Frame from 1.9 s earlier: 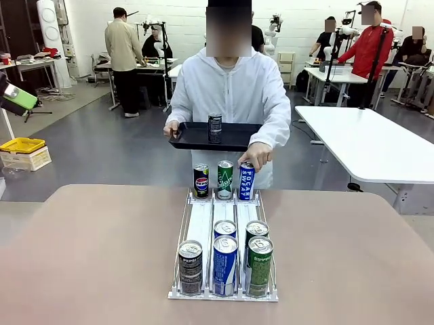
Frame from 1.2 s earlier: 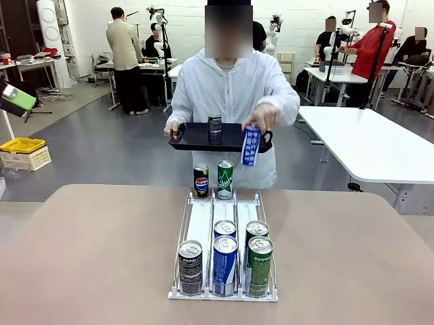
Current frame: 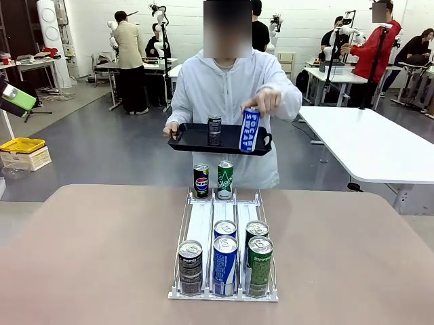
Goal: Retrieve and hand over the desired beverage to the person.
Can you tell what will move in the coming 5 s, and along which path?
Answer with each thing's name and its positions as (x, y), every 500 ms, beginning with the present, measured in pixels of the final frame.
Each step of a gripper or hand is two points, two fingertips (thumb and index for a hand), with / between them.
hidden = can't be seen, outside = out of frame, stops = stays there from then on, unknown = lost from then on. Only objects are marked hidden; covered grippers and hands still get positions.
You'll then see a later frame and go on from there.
blue Pocari Sweat can with white lettering: (249, 131) (247, 159) (245, 181) stops
hand on the right: (241, 111)/(262, 116) (239, 141)/(259, 147) (239, 164)/(256, 170) (245, 158)/(259, 165) (251, 153)/(262, 159) (258, 147)/(265, 154) (264, 142)/(268, 149) (270, 136)/(271, 143) (275, 131)/(273, 139) stops
robot's left gripper: (33, 107)/(27, 113) (33, 107)/(27, 113) (33, 107)/(27, 113) (33, 107)/(27, 113) (123, 139)/(100, 138) (170, 167)/(137, 161) (170, 167)/(137, 161) (183, 175)/(146, 168) (168, 163)/(135, 156) (194, 189)/(155, 180) (230, 207)/(187, 202)

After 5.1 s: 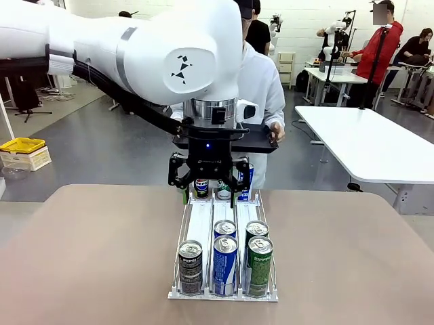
robot's left gripper: (232, 206)/(190, 202) (237, 211)/(195, 211) (237, 208)/(195, 209) (244, 225)/(202, 224) (247, 245)/(205, 242) (248, 248)/(207, 245) (250, 245)/(210, 241) (249, 247)/(209, 242) (249, 248)/(209, 242) (248, 242)/(208, 238) (242, 243)/(202, 240)

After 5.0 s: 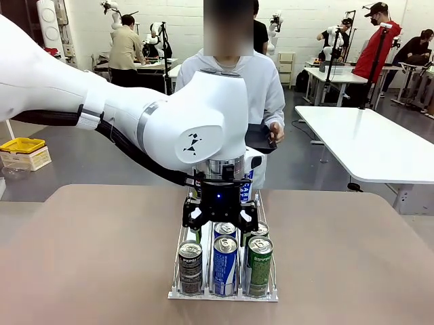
blue Pocari Sweat can with white wave: (224, 266) (224, 266) (223, 266) (223, 266) (223, 266) (222, 262) (219, 242) (214, 194) (226, 153) (229, 131) (227, 119)
blue Pocari Sweat can with small print: (224, 248) (224, 248) (224, 248) (224, 248) (224, 248) (225, 250) (225, 255) (224, 266) stops
black serving tray: (225, 139) (225, 139) (225, 139) (225, 139) (226, 138) (226, 138) (226, 137) (226, 137) (224, 132) (223, 138) (222, 150)
black Pepsi can: hidden hidden hidden hidden hidden hidden hidden (220, 128) (218, 124) (216, 130) (214, 141)
hand on the left: (178, 129)/(178, 137) (178, 129)/(178, 137) (178, 129)/(178, 137) (178, 129)/(178, 137) (178, 129)/(178, 137) (178, 129)/(178, 137) (177, 128)/(177, 137) (176, 127)/(175, 135) (174, 122)/(175, 130) (169, 126)/(171, 133) (160, 135)/(164, 143)
hand on the right: (274, 132)/(272, 139) (274, 132)/(272, 139) (274, 132)/(272, 139) (274, 132)/(272, 139) (275, 132)/(273, 139) (275, 131)/(273, 139) (276, 131)/(273, 138) (277, 129)/(274, 137) (277, 126)/(273, 133) (280, 132)/(277, 139) (284, 142)/(282, 151)
robot's left gripper: (242, 243)/(202, 240) (242, 245)/(202, 244) (224, 249)/(220, 249) (231, 249)/(216, 249) (236, 249)/(212, 248) (236, 249)/(212, 248) (234, 222)/(208, 221) (230, 171)/(201, 170) (242, 128)/(209, 128) (255, 73)/(212, 73) (249, 67)/(206, 65)

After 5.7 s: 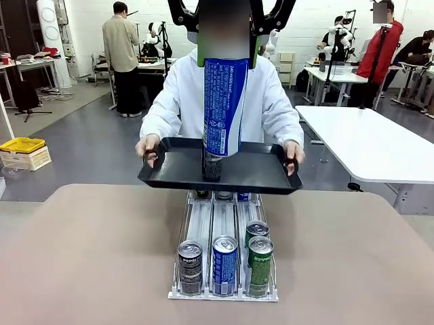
blue Pocari Sweat can with white wave: (224, 104) (224, 103) (224, 103) (226, 104) (233, 108) (238, 115) (241, 130) (240, 144) (238, 155) (238, 161) (238, 167)
black serving tray: (220, 167) (216, 173) (216, 173) (217, 172) (214, 174) (213, 174) (211, 173) stops
black Pepsi can: (212, 158) (207, 164) (206, 163) (208, 163) (204, 164) (203, 164) (201, 163) stops
hand on the left: (149, 148)/(153, 157) (143, 157)/(148, 165) (142, 157)/(148, 165) (145, 156)/(150, 164) (142, 155)/(147, 164) stops
hand on the right: (291, 157)/(290, 168) (287, 162)/(287, 174) (287, 160)/(287, 172) (289, 159)/(288, 172) (289, 162)/(286, 175) (289, 162)/(285, 175) (287, 161)/(284, 175) (286, 159)/(283, 173) stops
robot's left gripper: (249, 67)/(206, 65) (249, 67)/(206, 65) (249, 67)/(206, 65) (249, 67)/(206, 65) (251, 73)/(211, 72) (259, 84)/(225, 84) (258, 107)/(229, 108) (254, 125)/(228, 125) (252, 141)/(228, 139) (254, 148)/(231, 146) (254, 149)/(229, 146)

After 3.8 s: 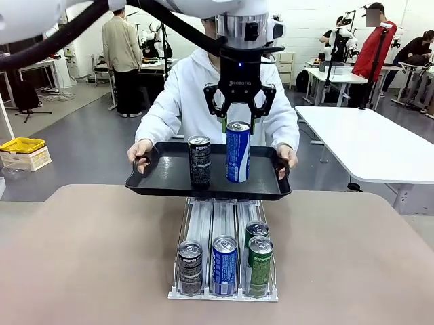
blue Pocari Sweat can with white wave: (238, 152) (238, 158) (238, 165) (238, 171) (243, 158) (248, 145) (276, 130) (309, 114) (332, 114) (346, 116) (361, 122)
black serving tray: (210, 171) (210, 171) (210, 172) (210, 173) (215, 161) (220, 150) (245, 139) (275, 127) (301, 127) (322, 129) (348, 136)
black Pepsi can: (199, 161) (200, 162) (200, 163) (200, 165) (206, 152) (212, 140) (243, 128) (279, 117) (311, 118) (335, 122) (357, 129)
hand on the left: (139, 154)/(144, 162) (140, 155)/(145, 163) (141, 155)/(146, 163) (142, 156)/(146, 163) (148, 146)/(152, 153) (154, 136)/(158, 143) (187, 129)/(190, 138) (226, 123)/(229, 133) (274, 129)/(277, 138) (317, 135)/(319, 143) (356, 146)/(355, 152)
hand on the right: (285, 158)/(281, 171) (284, 159)/(281, 172) (284, 160)/(281, 173) (283, 161)/(280, 174) (286, 150)/(283, 162) (288, 138)/(285, 150) (293, 124)/(293, 134) (298, 110)/(302, 116) (315, 110)/(315, 117) (323, 113)/(319, 118) (333, 120)/(328, 125)
robot's left gripper: (251, 134)/(228, 133) (254, 147)/(231, 145) (256, 148)/(227, 145) (260, 145)/(225, 142) (263, 143)/(225, 139) (260, 107)/(210, 105) (148, 116)/(109, 109) (135, 128)/(97, 124) (135, 125)/(97, 120) (112, 107)/(82, 106) outside

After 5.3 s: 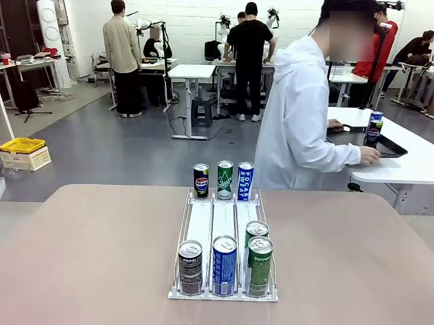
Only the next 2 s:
blue Pocari Sweat can with white wave: (374, 127) (380, 130) (387, 133) stops
black serving tray: (365, 142) (371, 144) (377, 147) stops
black Pepsi can: (372, 135) (380, 137) (387, 140) stops
hand on the left: (380, 154)/(376, 160) (388, 156)/(386, 162) (395, 159)/(395, 164) stops
hand on the right: (342, 125)/(337, 129) (349, 128)/(343, 131) (355, 130)/(349, 134) stops

